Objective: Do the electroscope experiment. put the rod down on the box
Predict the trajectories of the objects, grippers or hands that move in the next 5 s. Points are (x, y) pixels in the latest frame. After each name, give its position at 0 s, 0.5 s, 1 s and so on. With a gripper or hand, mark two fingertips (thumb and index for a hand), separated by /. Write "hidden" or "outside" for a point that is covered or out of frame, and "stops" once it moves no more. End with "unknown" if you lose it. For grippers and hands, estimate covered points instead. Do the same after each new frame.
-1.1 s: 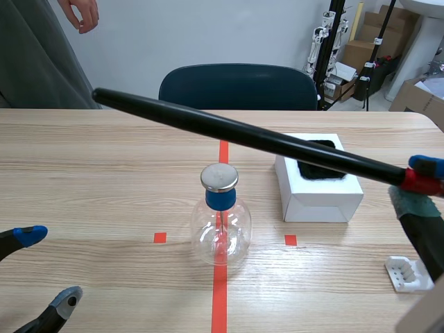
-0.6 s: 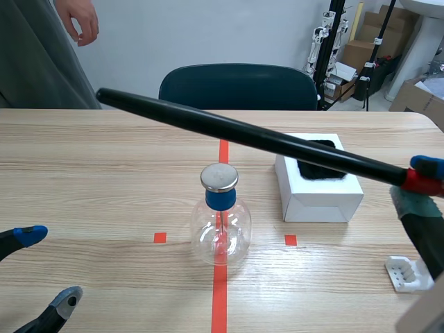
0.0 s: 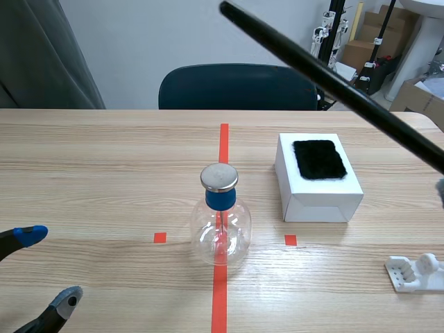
black rod with red band: (346, 93) (425, 78) hidden hidden (436, 165) (424, 185) (413, 202) (408, 210) (402, 218) (398, 225) (399, 223)
hand on the left: outside outside (71, 43)/(62, 48) (29, 85)/(31, 94) (150, 72)/(146, 83) (250, 72)/(245, 83) (324, 69)/(319, 80) (295, 52)/(291, 61) (266, 36)/(263, 42) (233, 23)/(231, 28) (183, 27)/(183, 34)
hand on the right: outside outside outside (214, 26)/(214, 33) (280, 31)/(276, 40) (346, 24)/(340, 32) (395, 20)/(388, 26) (377, 27)/(373, 33) (360, 33)/(358, 39) (339, 40)/(339, 46) (302, 48)/(302, 54)
robot's right gripper: outside outside outside outside (439, 214)/outside (423, 207)/(433, 206) (419, 227)/(429, 225) (412, 243)/(422, 243) (402, 242)/(411, 241) (399, 240)/(407, 239) (395, 243)/(413, 242)

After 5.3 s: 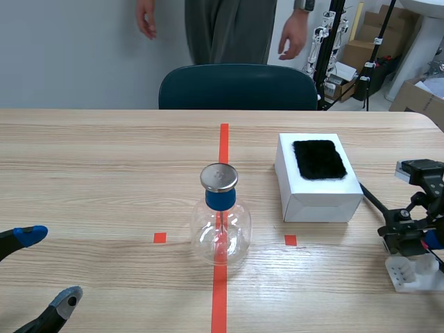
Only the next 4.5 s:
black rod with red band: (400, 223) (411, 221) stops
hand on the left: (153, 30)/(155, 37) (88, 49)/(89, 56) (32, 65)/(33, 72) (27, 71)/(29, 78) (54, 69)/(57, 78) (75, 46)/(77, 63) (89, 33)/(90, 52) (65, 54)/(62, 66) (82, 20)/(75, 32) (33, 53)/(32, 62)
hand on the right: (280, 53)/(280, 58) outside outside outside (203, 25)/(199, 41) (214, 39)/(215, 50) outside outside outside (191, 49)/(198, 59)
robot's right gripper: (389, 244)/(422, 241) (379, 246)/(432, 242) stops

